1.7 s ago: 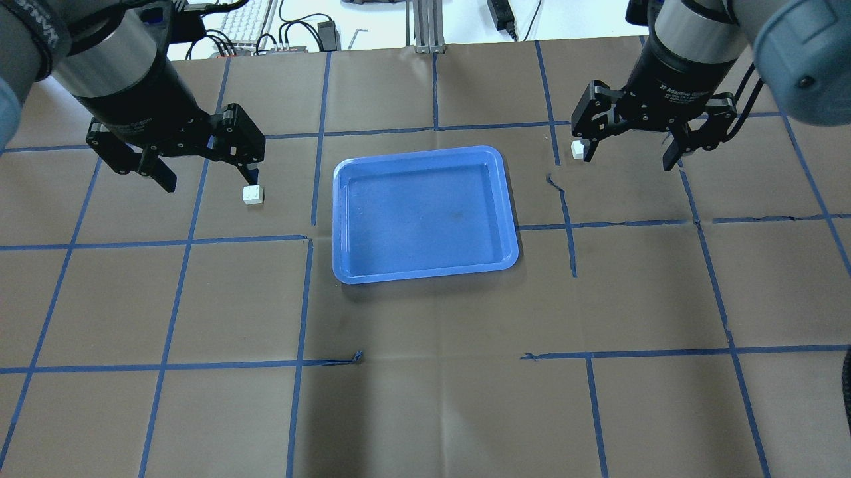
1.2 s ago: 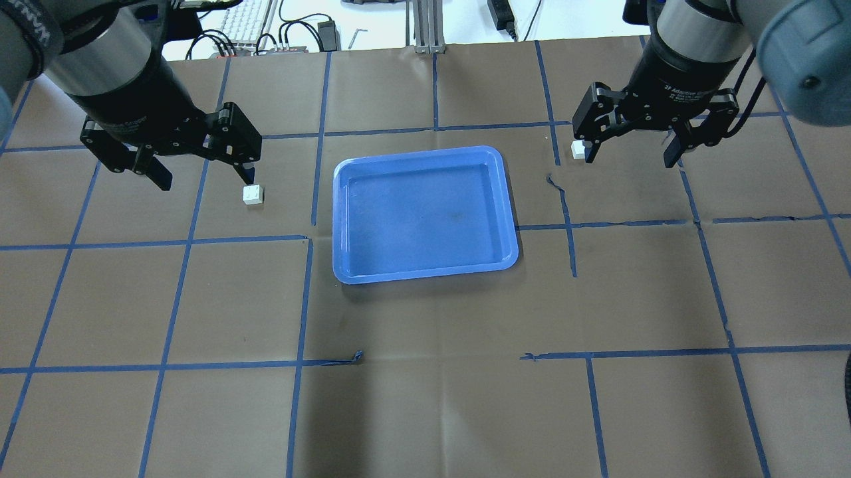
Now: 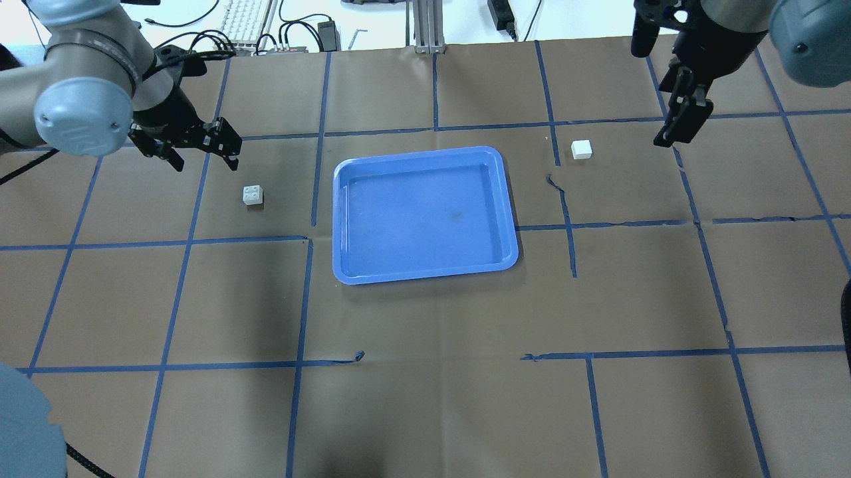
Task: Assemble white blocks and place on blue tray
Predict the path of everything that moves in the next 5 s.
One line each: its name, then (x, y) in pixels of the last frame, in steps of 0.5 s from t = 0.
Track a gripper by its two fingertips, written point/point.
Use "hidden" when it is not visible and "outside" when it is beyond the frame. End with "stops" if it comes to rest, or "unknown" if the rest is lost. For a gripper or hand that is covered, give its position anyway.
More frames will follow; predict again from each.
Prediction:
small white block: (253, 195) (251, 194) (249, 192) (262, 194) (311, 201) (361, 209) (398, 217) (405, 223) stops
small white block: (581, 150) (581, 150) (581, 150) (581, 150) (581, 150) (581, 150) (581, 149) (580, 147) (582, 141) (581, 128) (543, 142)
robot's left gripper: (183, 167)/(233, 166) (220, 194)/(263, 193) (234, 198)/(262, 198) (243, 184)/(259, 184) (319, 176)/(333, 185) (372, 193)/(376, 209) (398, 211)/(397, 227) (405, 215)/(404, 233) (389, 185)/(387, 230) (294, 178)/(293, 233) (224, 175)/(260, 220)
robot's right gripper: (659, 142)/(664, 93) (676, 108)/(659, 64) (650, 125)/(637, 85) (615, 148)/(606, 110) (599, 165)/(590, 127) (594, 169)/(585, 132) (591, 167)/(582, 130) (581, 157)/(577, 140) (582, 151)/(579, 136) (587, 133)/(583, 118) (541, 154)/(538, 137)

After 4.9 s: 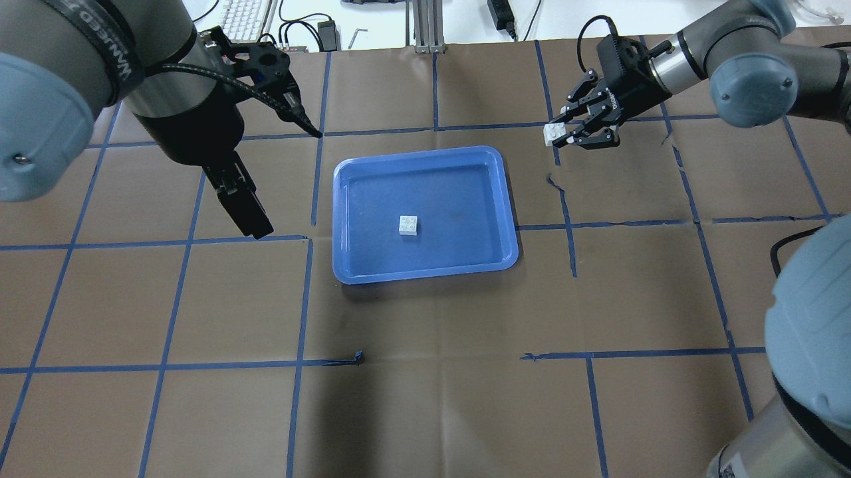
small white block: (555, 134) (504, 167) (453, 201) (434, 221) (430, 227) stops
robot's left gripper: (240, 179)/(264, 230) (194, 164)/(257, 183) (186, 169)/(258, 169) stops
robot's right gripper: (554, 145)/(551, 129) (482, 179)/(481, 162) (435, 211)/(436, 194) (432, 231)/(433, 214) (429, 235)/(430, 219) (428, 235)/(429, 219) stops

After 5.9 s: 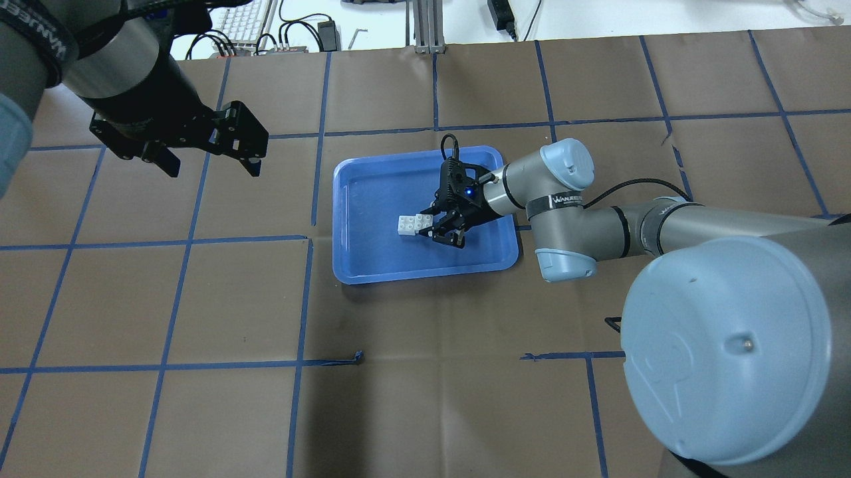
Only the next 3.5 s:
robot's right gripper: (423, 232)/(424, 216) (423, 233)/(424, 217) (423, 238)/(425, 213) (426, 225)/(433, 185) (445, 193)/(464, 157) (481, 171)/(517, 143) (551, 168)/(607, 152) (582, 168)/(651, 163)

